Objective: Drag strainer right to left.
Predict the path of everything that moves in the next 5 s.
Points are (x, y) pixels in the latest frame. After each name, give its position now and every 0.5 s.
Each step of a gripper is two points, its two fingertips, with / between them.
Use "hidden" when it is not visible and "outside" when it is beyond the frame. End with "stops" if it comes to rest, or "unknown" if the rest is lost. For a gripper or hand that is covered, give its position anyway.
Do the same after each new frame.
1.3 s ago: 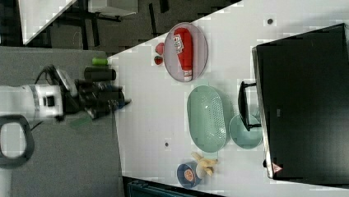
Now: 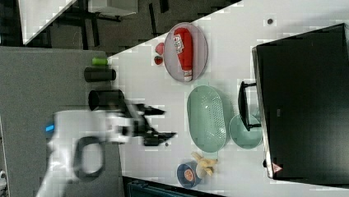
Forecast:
green oval strainer: (209, 119) (209, 119) (208, 118) (205, 117) (194, 119) (183, 122) (174, 121) (166, 117) (157, 117) (149, 120) (147, 121)
robot gripper: (165, 112)/(177, 133) (186, 105)/(193, 127) (197, 102)/(202, 123) (198, 102)/(201, 123) (186, 105)/(189, 126) (175, 109)/(178, 128) (166, 109)/(169, 128) (160, 105)/(162, 123) (153, 105)/(155, 122) (146, 109)/(148, 126) (144, 113)/(145, 130)

